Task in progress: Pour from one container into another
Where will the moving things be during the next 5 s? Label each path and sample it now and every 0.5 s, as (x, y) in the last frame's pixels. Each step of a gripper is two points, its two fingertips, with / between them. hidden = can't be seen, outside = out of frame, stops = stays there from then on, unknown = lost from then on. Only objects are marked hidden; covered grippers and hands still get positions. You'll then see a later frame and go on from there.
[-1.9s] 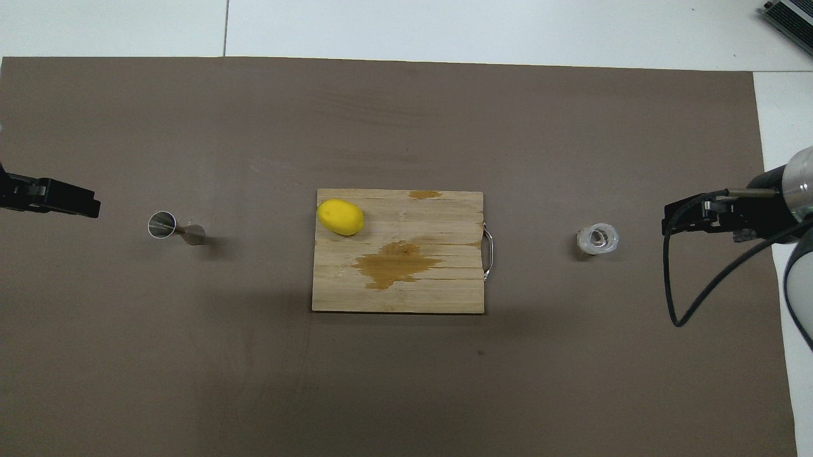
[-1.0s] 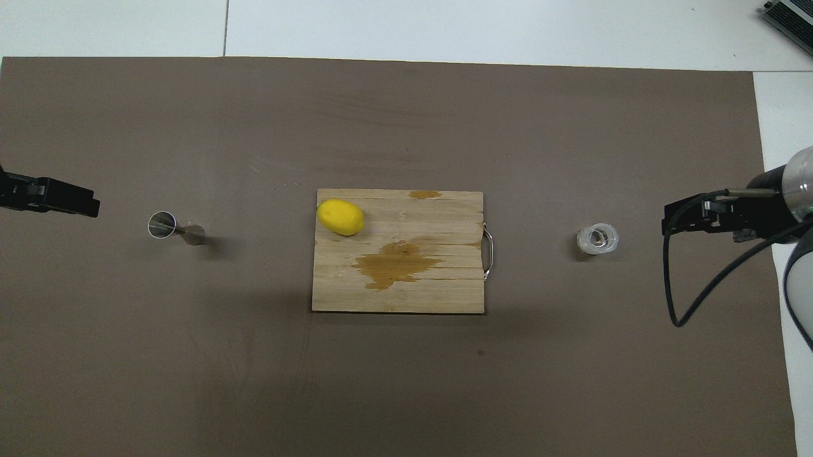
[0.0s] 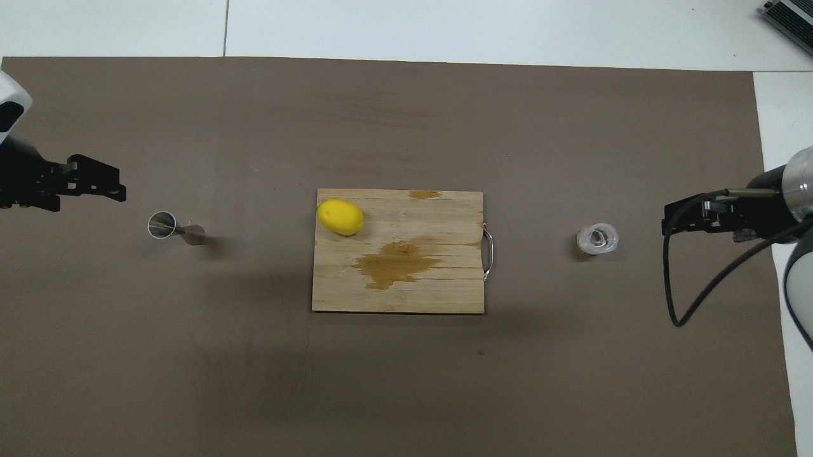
robot's left gripper: (112, 186)/(59, 210) (110, 186)/(73, 226) (112, 183)/(92, 231) (124, 184)/(113, 233) (142, 190)/(134, 237) (160, 197)/(155, 243) (168, 202)/(164, 248) (170, 202)/(166, 248) (174, 204)/(169, 250) stops

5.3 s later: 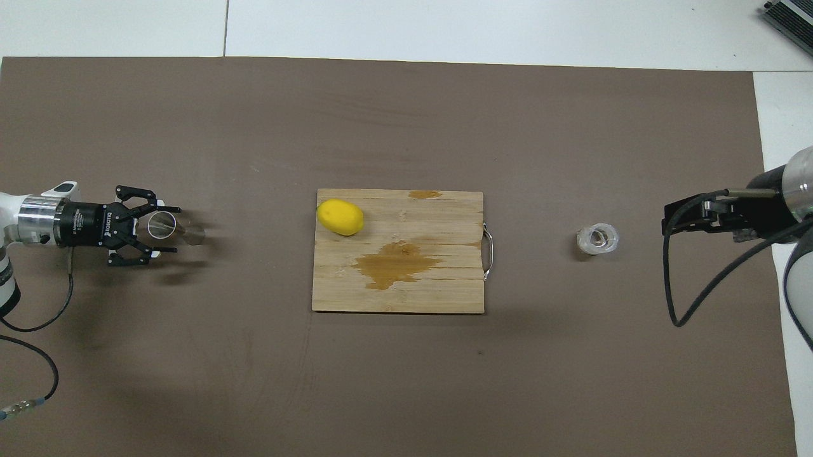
steel jigger: (175, 228) (175, 228) (175, 228) (175, 228) (175, 229) (175, 229) (175, 230) (175, 225) (177, 215) (189, 200) (221, 188)
robot's left gripper: (180, 212)/(177, 247) (182, 217)/(179, 245) (178, 218)/(176, 243) (178, 216)/(176, 242) (179, 217)/(177, 241) (180, 220)/(178, 239) (181, 222)/(180, 238) (181, 218)/(180, 233) (183, 206)/(183, 222) (202, 189)/(201, 205) (243, 174)/(243, 190)

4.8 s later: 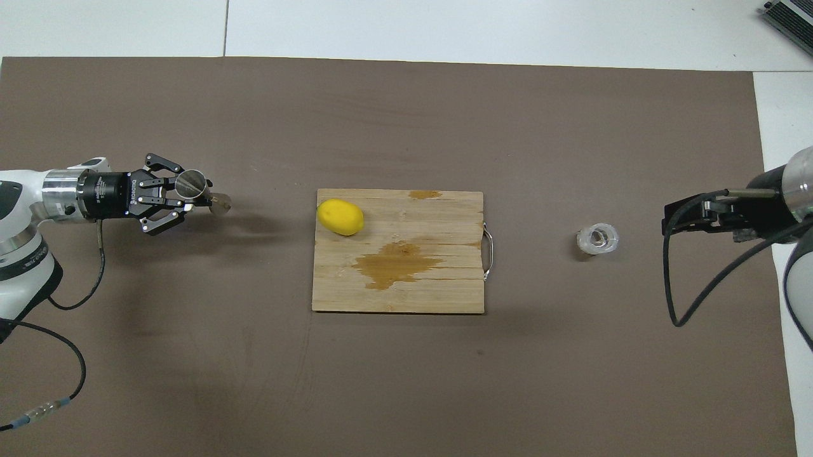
steel jigger: (202, 192) (259, 185) (333, 199) (377, 212) (389, 225) (395, 230) (402, 237) stops
robot's left gripper: (224, 176)/(224, 192) (283, 178)/(285, 195) (347, 188)/(351, 205) (384, 202)/(389, 217) (394, 216)/(400, 231) (394, 219)/(400, 233) (404, 227)/(410, 240) (404, 229)/(409, 242) (403, 231)/(409, 244) (403, 232)/(409, 245) (398, 225)/(409, 251)

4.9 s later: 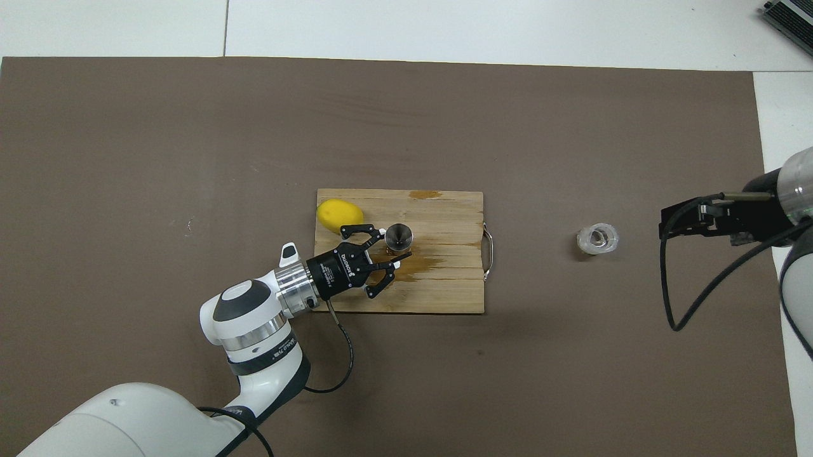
robot's left gripper: (400, 228)/(409, 248) (390, 217)/(408, 257) (379, 208)/(400, 251) (355, 199)/(372, 246) (318, 191)/(328, 243) (271, 165)/(271, 220) (219, 146)/(204, 201) (192, 144)/(161, 190) (161, 140)/(114, 170) (125, 153)/(63, 158) (135, 183)/(71, 181)
robot's right gripper: (734, 234)/(667, 229) (734, 248)/(667, 243) (735, 251)/(667, 248) (726, 247)/(667, 265) (713, 229)/(674, 271) (706, 231)/(682, 278) (689, 223)/(678, 271) (671, 222)/(662, 267) (652, 224)/(643, 268) (636, 220)/(628, 262) (620, 225)/(612, 266)

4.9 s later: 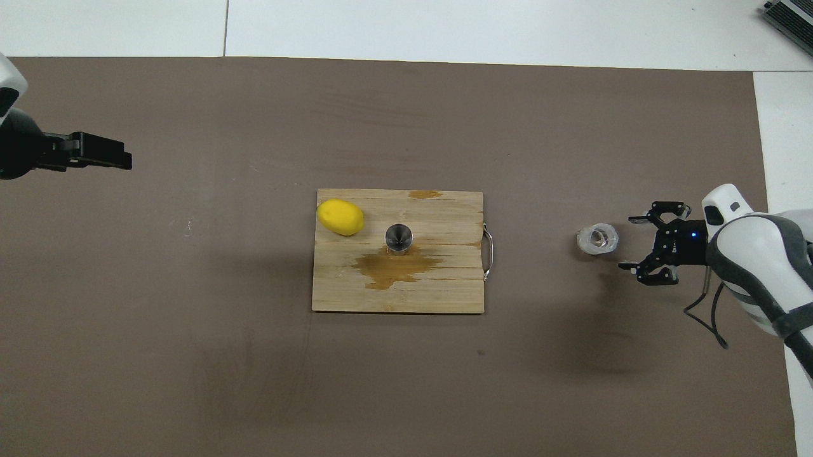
small clear glass: (597, 239) (597, 239) (597, 239) (596, 239) (596, 239) (594, 237) (587, 233) (584, 227) (561, 217) (551, 212) (519, 212)
robot's left gripper: (138, 180)/(75, 179) (119, 188)/(51, 187) (96, 197)/(21, 195) stops
robot's right gripper: (622, 225)/(614, 266) (601, 222)/(593, 262) (599, 219)/(590, 259) (592, 219)/(584, 258) (590, 220)/(584, 253) (581, 225)/(577, 248) (580, 223)/(576, 247) (581, 214)/(576, 238) (555, 206)/(549, 231) (533, 198)/(526, 223) (514, 200)/(506, 226)

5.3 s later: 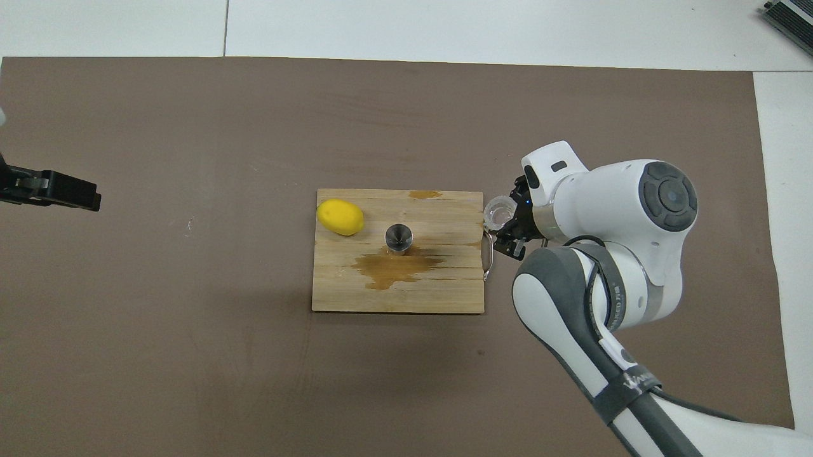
small clear glass: (500, 212) (486, 216) (475, 220) (452, 226) (435, 234) (430, 237) (428, 237) hidden hidden hidden hidden
robot's right gripper: (505, 203)/(496, 229) (487, 208)/(477, 234) (466, 214)/(454, 240) (455, 214)/(443, 240) (444, 224)/(435, 251) (444, 226)/(435, 253) (434, 225)/(425, 252) (437, 219)/(428, 246) (444, 219)/(437, 246) stops

